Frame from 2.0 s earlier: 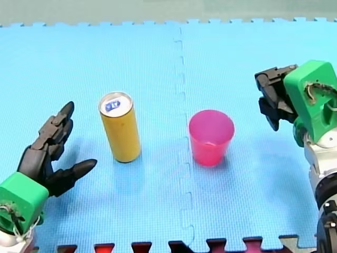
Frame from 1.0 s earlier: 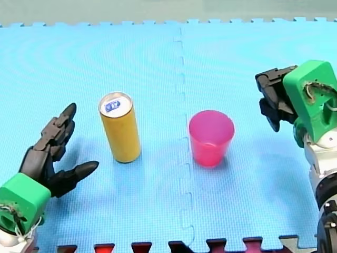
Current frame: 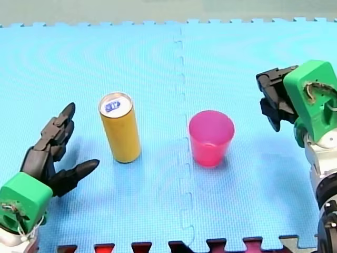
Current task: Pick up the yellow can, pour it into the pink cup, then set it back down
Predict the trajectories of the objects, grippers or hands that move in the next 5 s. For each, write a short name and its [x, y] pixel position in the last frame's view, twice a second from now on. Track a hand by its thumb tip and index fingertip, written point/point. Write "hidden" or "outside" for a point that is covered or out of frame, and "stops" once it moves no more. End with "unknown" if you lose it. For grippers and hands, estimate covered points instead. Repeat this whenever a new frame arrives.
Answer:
left hand: [97, 162]/[73, 104] [103, 152]/[76, 97] [108, 144]/[84, 89] [112, 140]/[88, 87] [114, 140]/[88, 85] [118, 143]/[93, 86] [125, 146]/[101, 88] [139, 147]/[117, 87] [138, 145]/[116, 87] [132, 142]/[111, 86] [129, 140]/[109, 84]

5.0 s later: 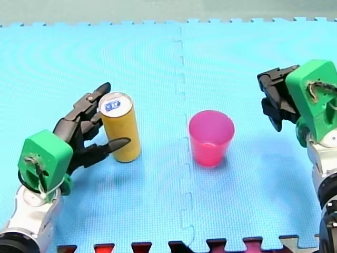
yellow can: [121, 127] [121, 127] [121, 127] [124, 125] [119, 120] [115, 116] [116, 99] [120, 72] [132, 74] [148, 77] [163, 73]
left hand: [129, 140]/[108, 84] [134, 139]/[114, 83] [138, 137]/[119, 82] [143, 134]/[125, 80] [135, 121]/[118, 77] [128, 109]/[111, 74] [132, 93]/[115, 56] [141, 69]/[124, 28] [154, 72]/[139, 31] [171, 75]/[157, 35] [185, 72]/[173, 30]
right hand: [279, 130]/[280, 108] [280, 130]/[280, 108] [280, 130]/[281, 108] [281, 130]/[281, 108] [281, 130]/[281, 108] [282, 130]/[281, 109] [278, 130]/[278, 108] [272, 130]/[273, 108] [270, 129]/[271, 106] [267, 130]/[268, 107] [262, 130]/[265, 108]

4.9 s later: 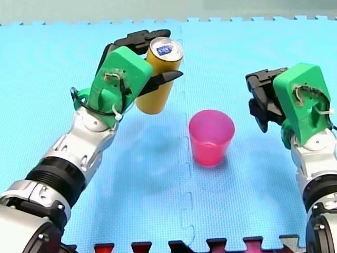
yellow can: [159, 75] [177, 64] [187, 65] [178, 83] [166, 90] [161, 81] [155, 72] [146, 33] [149, 31] [143, 47] [129, 61]
left hand: [181, 73]/[168, 33] [200, 66]/[191, 21] [210, 71]/[203, 24] [201, 110]/[209, 60] [187, 124]/[213, 80] [186, 115]/[208, 67] [184, 105]/[203, 55] [179, 59]/[179, 0] [175, 50]/[161, 0] [167, 54]/[140, 1] [151, 65]/[122, 15]
right hand: [265, 131]/[265, 109] [253, 128]/[262, 105] [252, 126]/[261, 104] [252, 121]/[263, 99] [253, 125]/[255, 105] [252, 124]/[255, 104] [251, 123]/[256, 104] [240, 111]/[250, 92] [265, 134]/[267, 108] [266, 133]/[266, 109] [270, 133]/[268, 109]

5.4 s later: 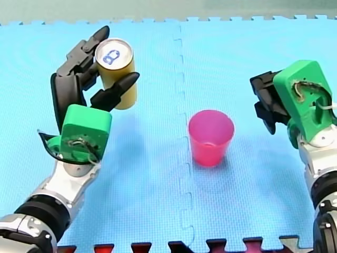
yellow can: [117, 73] [100, 86] [95, 95] [97, 103] [101, 111] [109, 119] [113, 123] stops
left hand: [137, 74]/[107, 28] [119, 85]/[88, 42] [113, 93]/[81, 51] [110, 97]/[78, 61] [112, 102]/[80, 70] [124, 112]/[93, 77] [131, 118]/[102, 80] [129, 118]/[100, 81] [127, 119]/[93, 83] [133, 134]/[87, 87] [134, 138]/[89, 88]
right hand: [273, 133]/[271, 109] [276, 131]/[274, 108] [277, 130]/[275, 107] [278, 129]/[277, 106] [279, 128]/[278, 106] [279, 129]/[279, 107] [280, 130]/[279, 109] stops

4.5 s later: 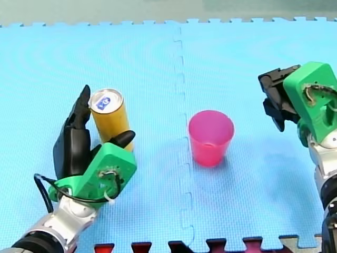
yellow can: [112, 124] [112, 124] [112, 124] [121, 126] [116, 126] [112, 126] stops
left hand: [133, 133]/[87, 86] [134, 138]/[89, 88] [135, 143]/[91, 89] [142, 153]/[107, 91] [134, 156]/[97, 82] [125, 158]/[88, 73] [122, 154]/[81, 68] [97, 131]/[43, 62] [82, 125]/[29, 63] [83, 131]/[39, 68] [87, 133]/[48, 73]
right hand: [282, 130]/[281, 109] [282, 130]/[281, 108] [282, 130]/[282, 108] [282, 130]/[282, 108] [283, 128]/[283, 106] [285, 127]/[285, 104] [286, 125]/[286, 102] [288, 123]/[288, 102] stops

